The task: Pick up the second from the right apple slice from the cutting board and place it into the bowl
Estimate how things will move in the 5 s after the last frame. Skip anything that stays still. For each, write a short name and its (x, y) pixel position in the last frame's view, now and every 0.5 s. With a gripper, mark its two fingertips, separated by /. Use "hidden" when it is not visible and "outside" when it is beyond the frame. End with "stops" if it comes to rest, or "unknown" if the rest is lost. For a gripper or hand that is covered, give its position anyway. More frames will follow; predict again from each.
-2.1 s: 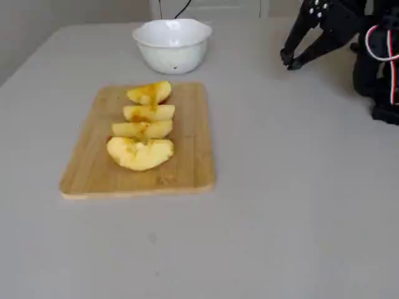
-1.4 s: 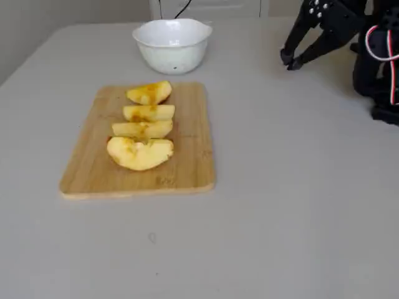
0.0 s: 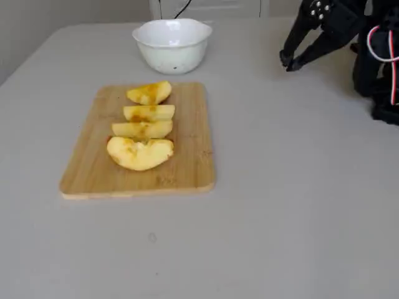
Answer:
black robot gripper: (288, 70)/(284, 65) (272, 57)/(262, 54) (216, 42)/(234, 33) (157, 85)/(181, 69) (147, 111)/(172, 93) (140, 125)/(164, 107) (140, 123)/(160, 104) outside outside outside outside

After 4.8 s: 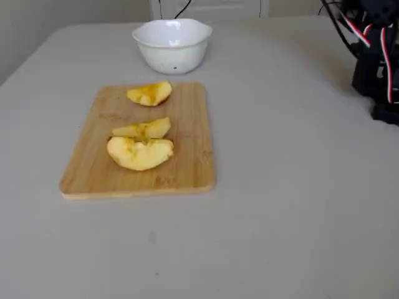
black robot gripper: outside outside outside outside (299, 27)/(296, 22) (294, 56)/(290, 51) (290, 73)/(286, 68) stops

